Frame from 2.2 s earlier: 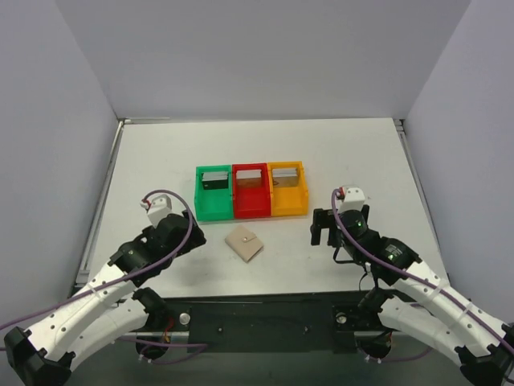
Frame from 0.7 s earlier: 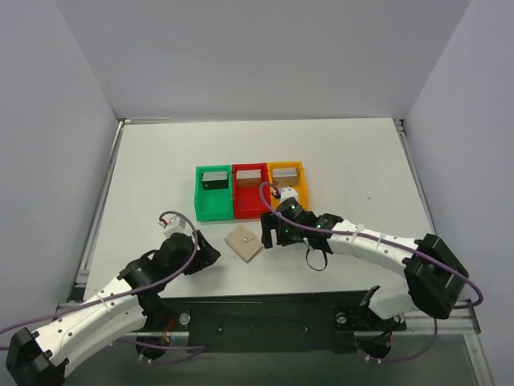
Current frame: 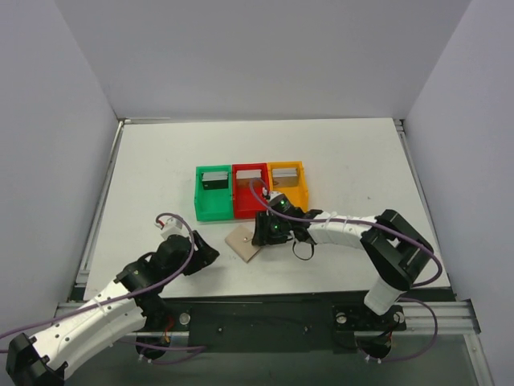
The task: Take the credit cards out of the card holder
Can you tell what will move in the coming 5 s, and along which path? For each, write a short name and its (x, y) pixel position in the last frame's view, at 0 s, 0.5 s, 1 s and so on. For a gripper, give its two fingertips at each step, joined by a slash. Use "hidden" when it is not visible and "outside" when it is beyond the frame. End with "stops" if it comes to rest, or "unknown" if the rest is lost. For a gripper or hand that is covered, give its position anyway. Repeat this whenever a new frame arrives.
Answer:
beige card holder: (244, 243) (251, 241) (259, 239) (261, 237) (268, 246) (272, 258) (269, 258) stops
robot's left gripper: (202, 260)/(217, 253) (201, 261)/(217, 254) (207, 254)/(222, 246) (229, 239)/(239, 230) (228, 250)/(240, 241) (230, 262)/(245, 255) (241, 258)/(256, 251) (251, 258)/(260, 253) (248, 258)/(259, 253) (241, 260)/(254, 253) (248, 260)/(261, 253)
robot's right gripper: (254, 243)/(264, 242) (256, 244)/(258, 243) (261, 235)/(263, 235) (263, 229)/(265, 229) (282, 253)/(284, 252) (286, 260)/(299, 260) (274, 259)/(282, 260) (269, 263)/(277, 264) (272, 265)/(274, 265) (271, 262)/(273, 262) (276, 266)/(278, 266)

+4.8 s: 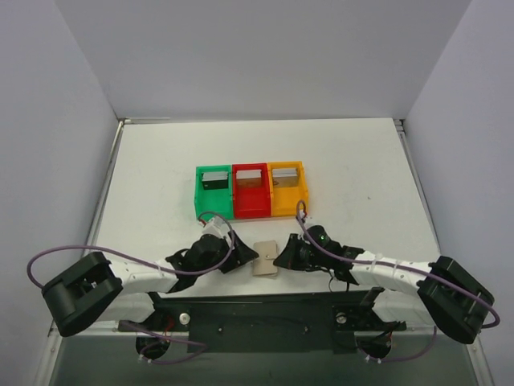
beige card holder: (265, 258) (266, 259) (264, 260) (257, 250) (251, 246) (248, 245) (246, 245) (245, 246) (243, 246) (241, 244) (240, 241)
robot's left gripper: (243, 261)/(257, 254) (258, 257)/(265, 254) (258, 258)/(261, 256) (251, 248)/(253, 247) (244, 240)/(247, 240) (241, 242)/(244, 241) (241, 241)/(244, 241) (238, 241)/(242, 241) (236, 241)/(240, 241) (235, 239)/(238, 239) (233, 237)/(237, 237)
robot's right gripper: (274, 263)/(276, 263) (274, 266)/(276, 266) (273, 266)/(278, 267) (274, 247)/(284, 246) (259, 245)/(272, 243) (253, 244)/(267, 242) (247, 239)/(261, 238) (247, 241)/(255, 240) (247, 240)/(249, 240) (254, 244)/(256, 244) (265, 241)/(275, 241)

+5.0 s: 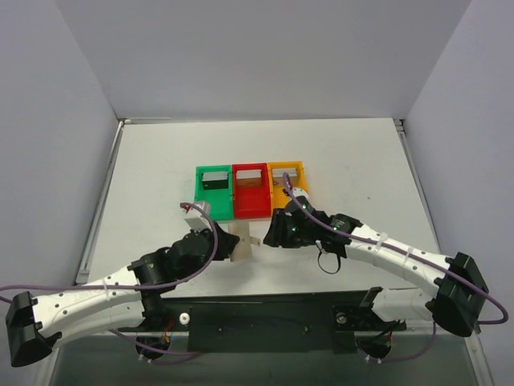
beige card holder: (240, 241) (243, 240) (247, 236) (245, 227) (254, 234) (254, 233) (256, 233) (262, 234) (269, 235) (273, 236) (276, 237)
robot's left gripper: (233, 237)/(237, 237) (236, 236)/(239, 236) (241, 232)/(243, 232) (237, 223)/(238, 223) (247, 229)/(248, 229) (247, 228)/(248, 229) (249, 226)/(249, 226) (249, 225)/(249, 226) (248, 224)/(251, 225) (247, 224)/(251, 225) (256, 233)/(259, 235)
robot's right gripper: (265, 241)/(275, 242) (263, 235)/(275, 235) (264, 239)/(275, 239) (279, 232)/(291, 234) (274, 220)/(287, 219) (269, 223)/(276, 222) (265, 223)/(268, 224) (264, 225)/(265, 225) (273, 227)/(274, 227) (280, 228)/(282, 228) (282, 227)/(283, 227)

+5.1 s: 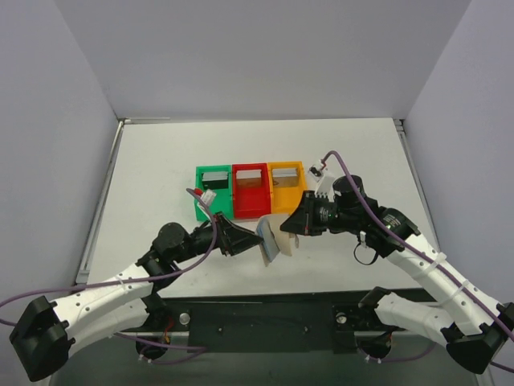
robot's left gripper: (260, 235)/(262, 237) (258, 233)/(261, 236) (257, 230)/(263, 234) (258, 232)/(259, 233) (257, 232)/(259, 234) (258, 232)/(258, 232) (257, 228)/(257, 228) (262, 224)/(262, 224) (257, 224)/(262, 228) (258, 224)/(266, 230) (264, 225)/(271, 230)

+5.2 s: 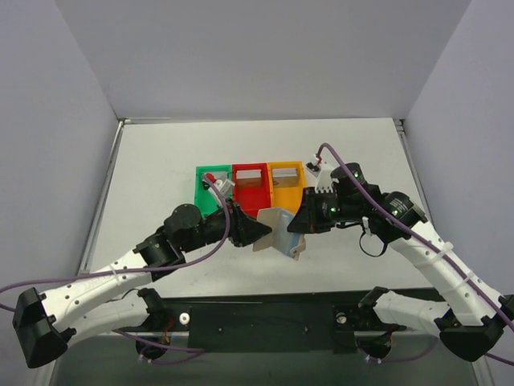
beige card holder: (279, 232) (273, 230) (267, 228) (261, 225) (260, 226) (259, 224) (261, 219) (264, 214) (266, 212) (267, 214) (269, 215)
robot's left gripper: (266, 225)/(271, 228) (267, 226)/(267, 226) (257, 222)/(257, 222) (252, 218)/(252, 218) (251, 219)/(251, 219) (250, 218)/(250, 218) (252, 206)/(252, 206) (252, 205)/(252, 205) (256, 210)/(256, 210) (257, 213)/(257, 213) (258, 215)/(258, 215)
robot's right gripper: (288, 229)/(291, 228) (280, 230)/(289, 228) (274, 230)/(282, 229) (278, 231)/(283, 231) (278, 232)/(283, 231) (276, 232)/(278, 231) (274, 232)/(279, 232) (280, 232)/(283, 231) (280, 229)/(286, 226) (285, 223)/(290, 221) (289, 223)/(291, 221)

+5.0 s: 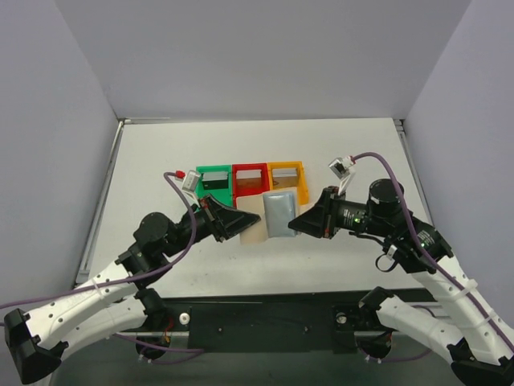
robot's left gripper: (258, 215)/(258, 215) (262, 216)/(262, 216) (270, 220)/(271, 220) (268, 220)/(268, 221) (265, 220)/(268, 221) (260, 222)/(261, 224) (254, 221)/(254, 224) (254, 223)/(253, 226) (250, 223)/(248, 226) (256, 222)/(256, 223) (253, 221)/(253, 222)

